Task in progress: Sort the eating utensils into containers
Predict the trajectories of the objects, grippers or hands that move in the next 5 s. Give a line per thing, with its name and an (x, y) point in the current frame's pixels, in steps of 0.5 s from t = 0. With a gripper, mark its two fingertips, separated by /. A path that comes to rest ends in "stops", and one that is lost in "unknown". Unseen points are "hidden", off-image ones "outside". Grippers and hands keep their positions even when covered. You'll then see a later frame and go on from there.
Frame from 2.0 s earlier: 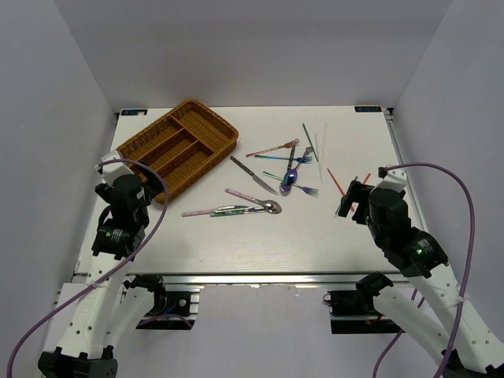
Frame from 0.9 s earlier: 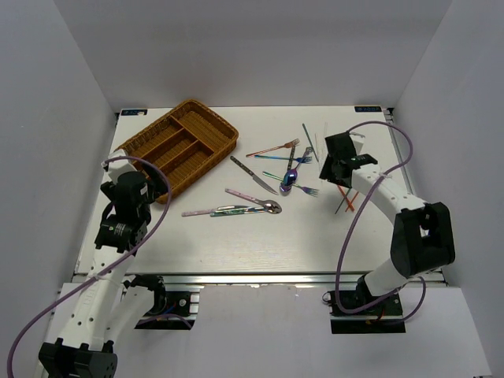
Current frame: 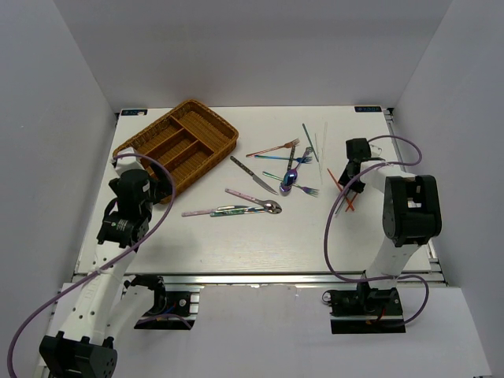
dark blue chopstick: (346, 196) (343, 190) (264, 198) (254, 195) (247, 198) (239, 194) (225, 166) (202, 121) (207, 121) (203, 128) (203, 128)
robot's left gripper: (140, 189)/(165, 179) (145, 187)/(170, 177) (217, 167)/(225, 163) (235, 171)/(240, 172) (232, 174)/(241, 174) (237, 169)/(237, 169) (205, 132)/(206, 132) (183, 99)/(183, 99) (192, 107)/(204, 94) (168, 88)/(184, 71) (158, 164)/(179, 151)
robot's right gripper: (346, 186)/(354, 189) (349, 181)/(349, 181) (252, 179)/(252, 179) (239, 185)/(239, 185) (238, 179)/(238, 179) (232, 185)/(232, 185) (273, 172)/(294, 172) (304, 186)/(328, 187) (335, 184)/(361, 190) (361, 193)/(379, 204) (359, 187)/(367, 192)

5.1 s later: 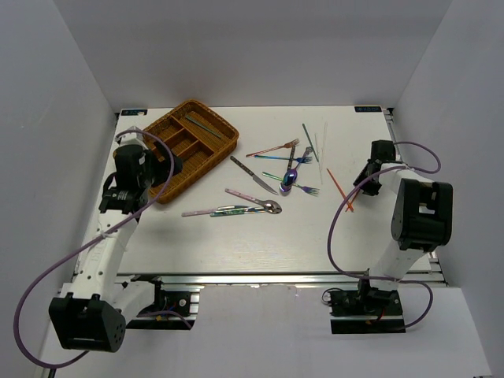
orange chopstick: (358, 192) (358, 191) (364, 193) (318, 187) (273, 184) (245, 192) (226, 171) (204, 124) (208, 125) stops
orange chopstick: (340, 190) (340, 190) (343, 190) (332, 190) (322, 191) stops
robot's left gripper: (157, 171)/(179, 160) (161, 180)/(183, 170) (161, 181)/(183, 171) (169, 178)/(190, 168) (228, 165)/(237, 164) (230, 164)/(238, 163) (225, 146)/(225, 146) (189, 110)/(189, 110) (187, 114)/(201, 100) (155, 86)/(174, 69) (158, 133)/(178, 119)
robot's right gripper: (359, 188)/(364, 191) (363, 187)/(363, 187) (368, 188)/(368, 188) (357, 174)/(357, 174) (270, 178)/(270, 178) (238, 185)/(238, 185) (248, 174)/(265, 173) (298, 187)/(319, 189) (306, 192)/(326, 195) (316, 191)/(326, 193) (320, 202)/(325, 202)

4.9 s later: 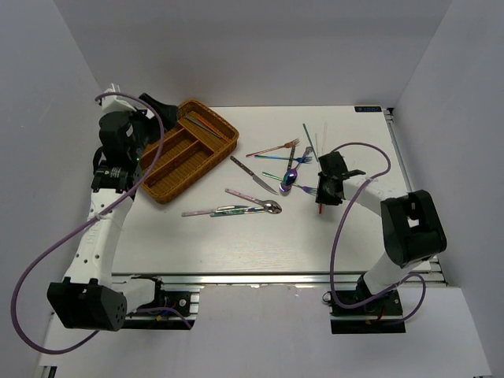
orange chopstick: (322, 191) (337, 193) (268, 174) (245, 178) (212, 130) stops
white chopstick: (324, 145) (324, 145) (324, 145) (324, 145) (324, 145) (324, 145) (324, 145) (324, 145) (324, 146) (325, 149) (335, 164)
robot's left gripper: (155, 121)/(175, 107) (168, 146)/(188, 135) (242, 165)/(254, 161) (252, 162)/(252, 162) (206, 118)/(206, 118) (194, 120)/(206, 107) (176, 106)/(193, 90) (169, 172)/(191, 163) (169, 188)/(192, 181) (170, 188)/(193, 182) (182, 186)/(202, 179)
robot's right gripper: (320, 202)/(326, 202) (334, 203)/(334, 203) (270, 187)/(270, 187) (250, 193)/(250, 193) (284, 188)/(295, 191) (291, 199)/(304, 202) (314, 159)/(328, 162) (320, 143)/(328, 144) (324, 134)/(330, 134) (326, 139)/(327, 139) (341, 154)/(344, 154)

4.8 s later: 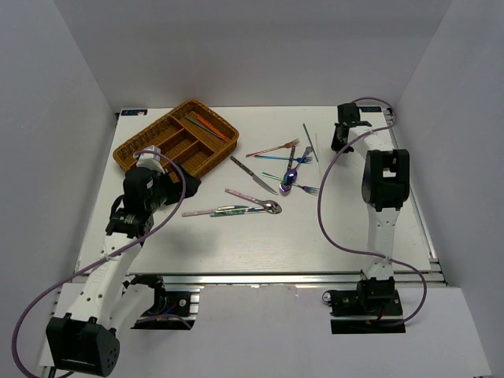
white chopstick: (334, 159) (337, 175) (316, 187) (276, 197) (255, 194) (222, 147) (205, 118) (208, 125) stops
robot's left gripper: (178, 186)/(199, 180) (185, 184)/(204, 177) (236, 172)/(246, 169) (251, 167)/(260, 169) (256, 167)/(256, 167) (195, 103)/(195, 102) (182, 94)/(189, 87) (176, 93)/(190, 77) (164, 144)/(181, 130) (168, 181)/(191, 174) (169, 184)/(192, 178)
robot's right gripper: (339, 151)/(339, 151) (342, 158)/(342, 158) (320, 164)/(320, 164) (270, 187)/(270, 187) (246, 189)/(248, 189) (286, 172)/(298, 174) (287, 191)/(300, 191) (299, 169)/(314, 171) (314, 139)/(323, 140) (317, 139)/(324, 139) (319, 141)/(321, 141)

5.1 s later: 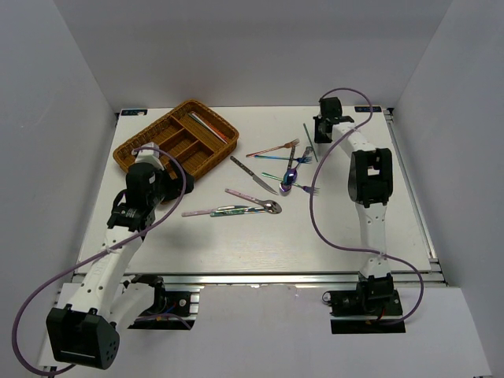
white chopstick: (319, 158) (320, 173) (299, 195) (279, 195) (273, 191) (234, 143) (206, 129) (201, 136) stops
robot's left gripper: (170, 184)/(193, 178) (183, 183)/(203, 177) (235, 174)/(244, 172) (264, 186)/(273, 188) (281, 187)/(281, 187) (248, 144)/(248, 144) (202, 101)/(203, 100) (191, 122)/(205, 106) (176, 133)/(195, 121) (181, 182)/(202, 176) (183, 184)/(204, 178)
robot's right gripper: (321, 142)/(321, 142) (335, 159)/(335, 159) (292, 169)/(292, 169) (273, 166)/(273, 166) (268, 163)/(268, 163) (306, 150)/(318, 154) (313, 170)/(327, 174) (309, 166)/(324, 169) (306, 141)/(317, 141) (305, 137)/(313, 136) (318, 138)/(318, 138)

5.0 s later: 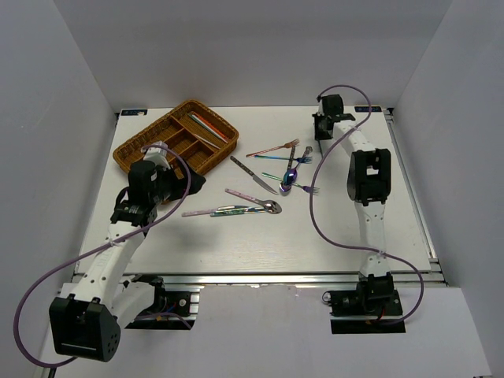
teal chopstick: (319, 139) (337, 160) (274, 186) (246, 161) (216, 133) (203, 125) (206, 126) stops
iridescent green and purple fork: (291, 183) (291, 183) (291, 183) (291, 183) (291, 183) (291, 183) (291, 183) (291, 183) (291, 183) (292, 183) (301, 185)
robot's left gripper: (183, 184)/(204, 179) (201, 167)/(215, 161) (240, 167)/(250, 164) (247, 163)/(247, 163) (203, 114)/(203, 114) (183, 107)/(194, 96) (168, 111)/(185, 95) (163, 173)/(184, 164) (168, 187)/(190, 180) stops
robot's right gripper: (320, 138)/(320, 138) (336, 154)/(336, 154) (270, 179)/(270, 179) (247, 184)/(247, 184) (285, 176)/(295, 179) (291, 187)/(303, 188) (292, 185)/(306, 185) (295, 175)/(308, 177) (294, 160)/(299, 162) (299, 163)/(303, 164) (306, 158)/(306, 158)

